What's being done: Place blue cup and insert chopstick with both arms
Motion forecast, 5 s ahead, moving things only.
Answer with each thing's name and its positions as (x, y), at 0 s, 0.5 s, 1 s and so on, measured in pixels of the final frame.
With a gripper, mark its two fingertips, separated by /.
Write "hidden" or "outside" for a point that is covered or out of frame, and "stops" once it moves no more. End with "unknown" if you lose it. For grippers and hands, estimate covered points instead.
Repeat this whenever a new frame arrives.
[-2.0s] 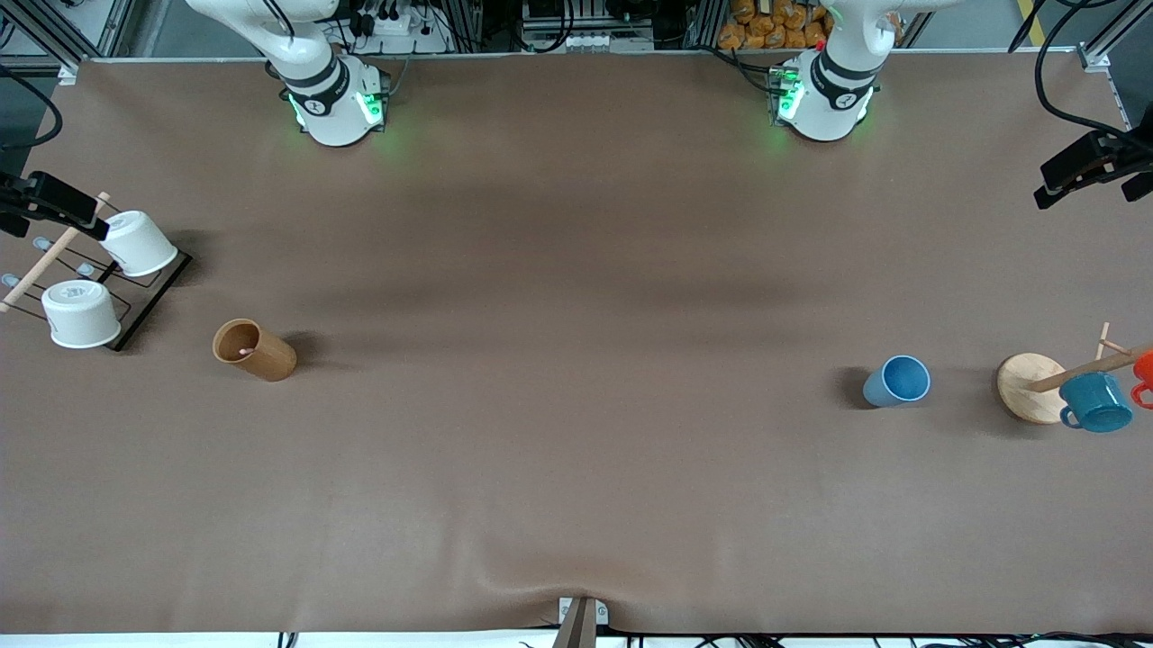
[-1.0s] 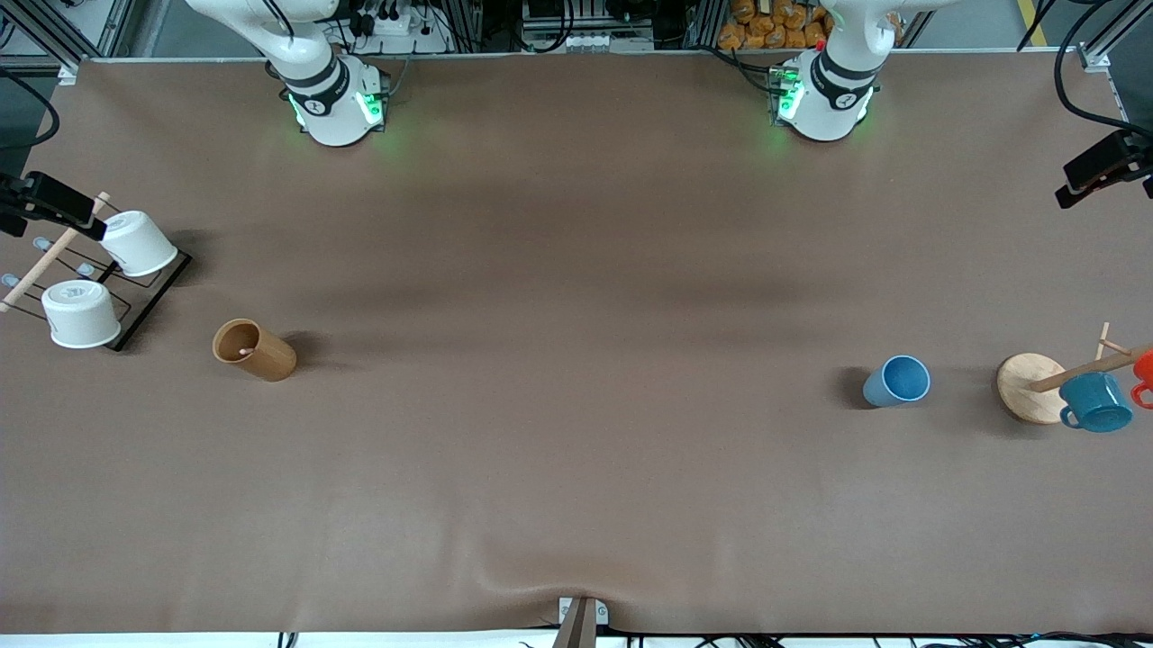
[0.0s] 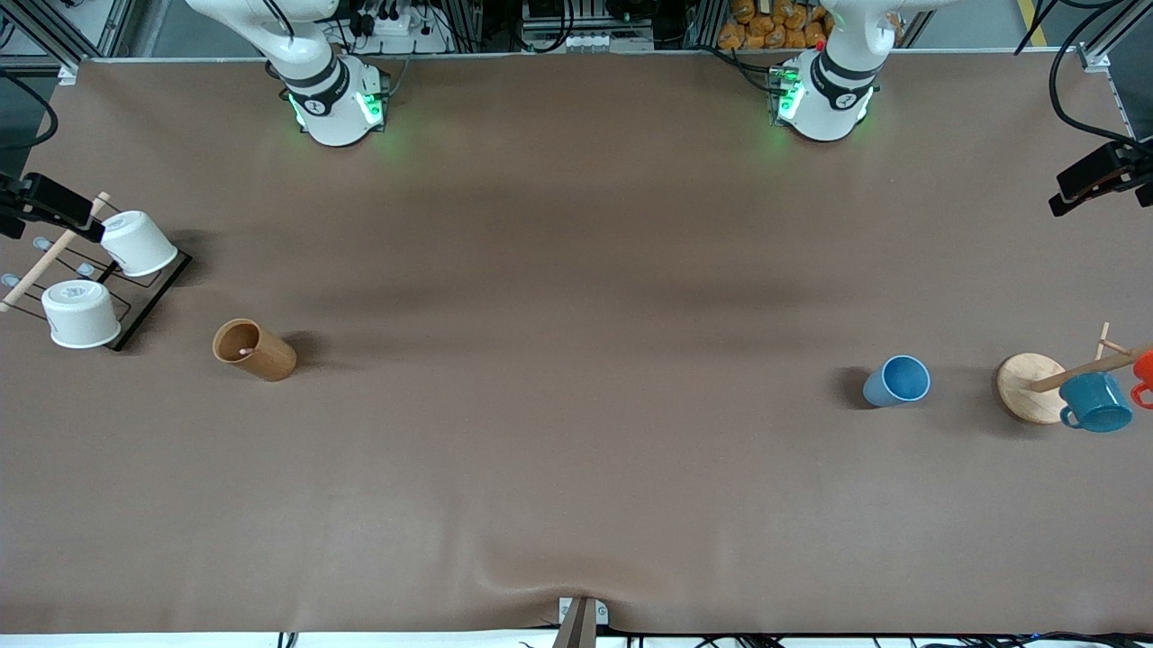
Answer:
blue plastic cup: (897, 382) (897, 382) (897, 382) (897, 382) (897, 382) (897, 382) (897, 382) (878, 381) (817, 379) (755, 377) (692, 370)
robot's left gripper: (1054, 212)/(1134, 202) (1053, 214)/(1131, 205) (1030, 269)/(1102, 258) (1004, 327)/(1066, 315) (945, 344)/(1000, 339) (920, 364)/(972, 359) (905, 381)/(949, 376) (903, 382)/(917, 380) (880, 388)/(882, 388) (793, 388)/(796, 388) (710, 373)/(713, 374)
robot's right gripper: (25, 232)/(99, 236) (30, 249)/(102, 254) (81, 287)/(147, 291) (115, 303)/(178, 305) (134, 320)/(198, 315) (166, 336)/(226, 320) (178, 367)/(237, 341) (205, 379)/(258, 348) (209, 377)/(261, 345) (224, 363)/(252, 346) (229, 360)/(248, 348)

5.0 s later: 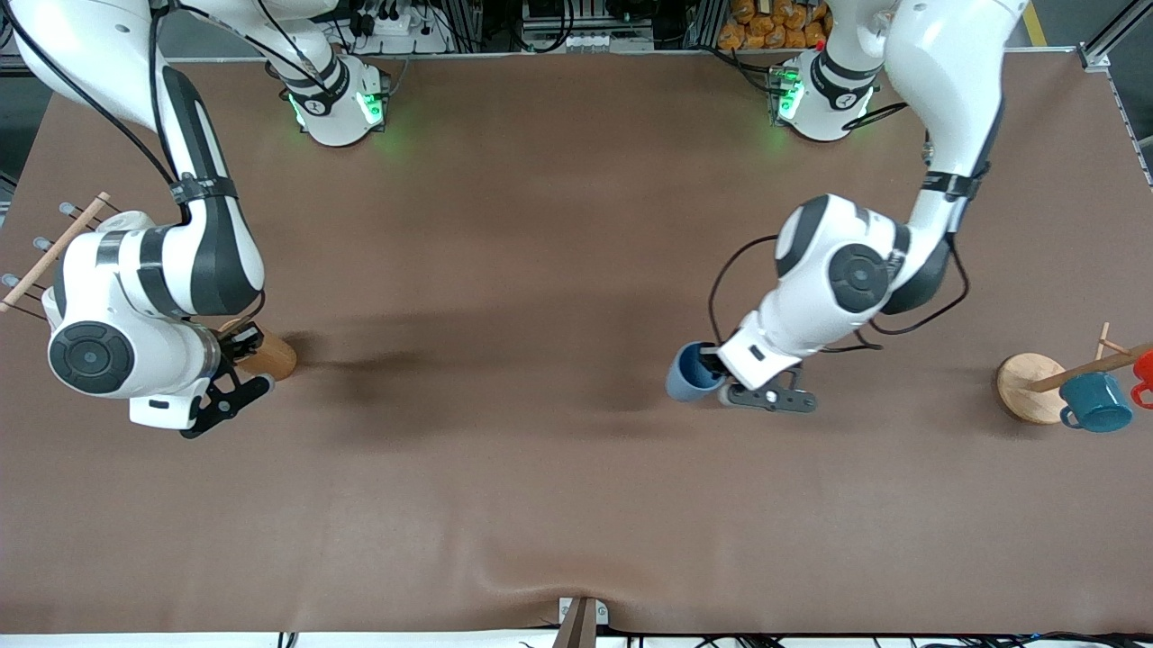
blue plastic cup: (694, 371) (636, 351) (604, 333) (589, 312) hidden hidden (584, 295) stops
pink chopstick: hidden (256, 349) (252, 347) (238, 346) (224, 351) hidden hidden hidden (398, 346) (468, 331) (561, 298)
robot's left gripper: (712, 374)/(715, 374) (656, 353)/(658, 353) (624, 332)/(627, 332) (607, 306)/(609, 305) (600, 294)/(603, 294) (601, 291)/(639, 282) (723, 303)/(778, 275) (893, 321)/(951, 291) (1018, 286)/(1087, 267) (1079, 242)/outside (1072, 235)/(1147, 222)
robot's right gripper: (229, 360)/(248, 348) (236, 356)/(241, 353) (238, 352)/(243, 349) (214, 351)/(219, 348) (204, 355)/(210, 352) (216, 350)/(222, 346) (223, 350)/(229, 346) (258, 348)/(263, 344) (373, 339)/(379, 335) (458, 320)/(464, 316) (562, 272)/(567, 268)

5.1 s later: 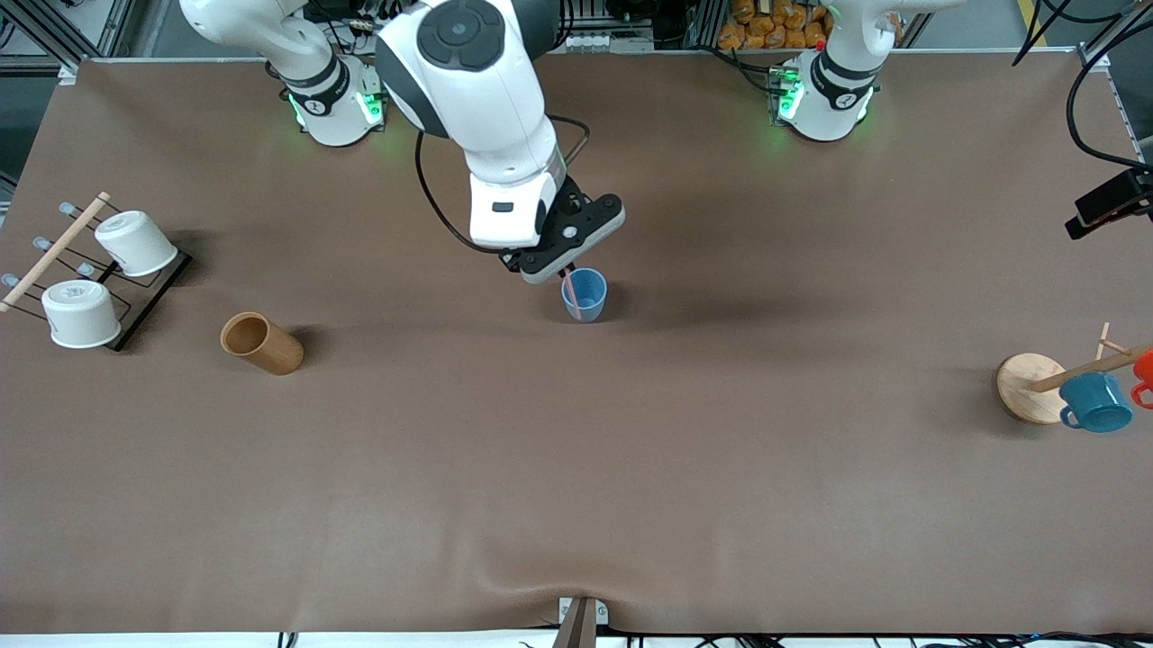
pink chopstick: (573, 293) (588, 275) (584, 275) (582, 283) (581, 291) (579, 296) (578, 298) (580, 300) (582, 304) stops
robot's left gripper: (1070, 235)/(1146, 222) (1068, 235)/(1144, 223) (1071, 236)/(1147, 224) (1075, 232)/outside (1080, 231)/outside (1083, 230)/outside (1080, 224)/outside (1080, 222)/outside (1080, 222)/outside (1082, 220)/outside (1087, 213)/outside
robot's right gripper: (562, 271)/(567, 268) (582, 246)/(587, 243) (580, 247)/(585, 244) (576, 254)/(581, 251) (576, 273)/(581, 270) (578, 281)/(582, 278) (576, 280)/(580, 277) (561, 288)/(592, 267) (551, 292)/(596, 263) (445, 311)/(504, 287) (243, 327)/(313, 309)

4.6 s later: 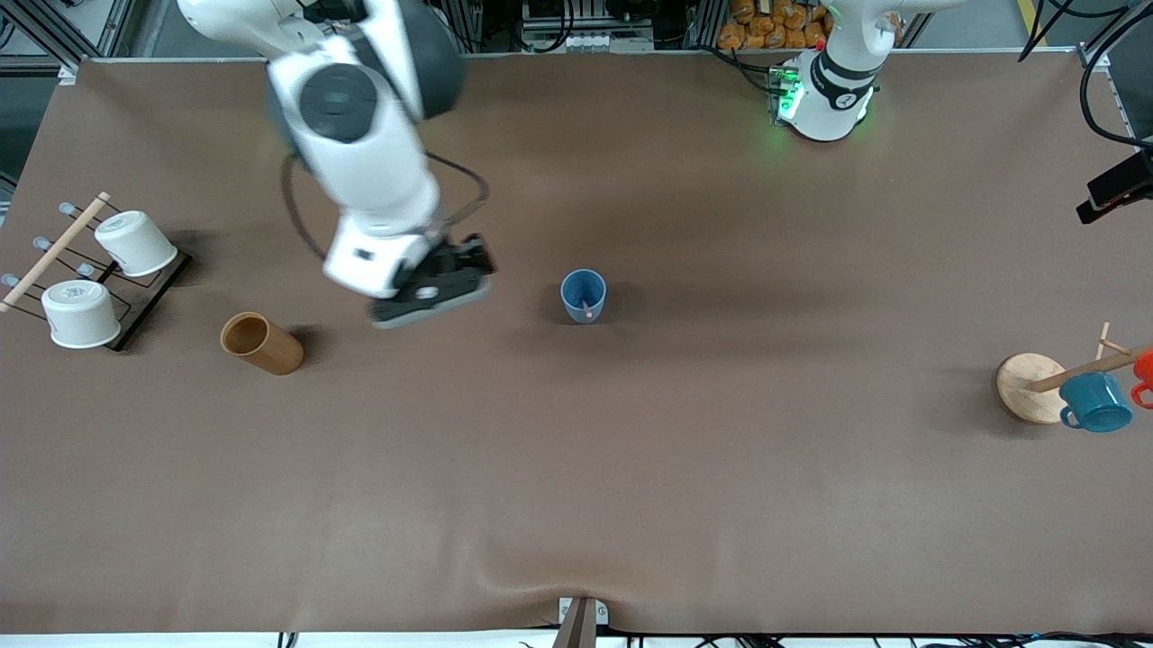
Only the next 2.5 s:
robot's left gripper: (1082, 219)/outside (1089, 211)/outside (1089, 209)/outside (1079, 204)/outside (1036, 198)/(1115, 195) (1028, 197)/(1107, 197)
robot's right gripper: (414, 311)/(476, 290) (200, 318)/(271, 301) (64, 228)/(140, 220) (33, 206)/(108, 202) (44, 209)/(120, 203) (39, 217)/(116, 211)

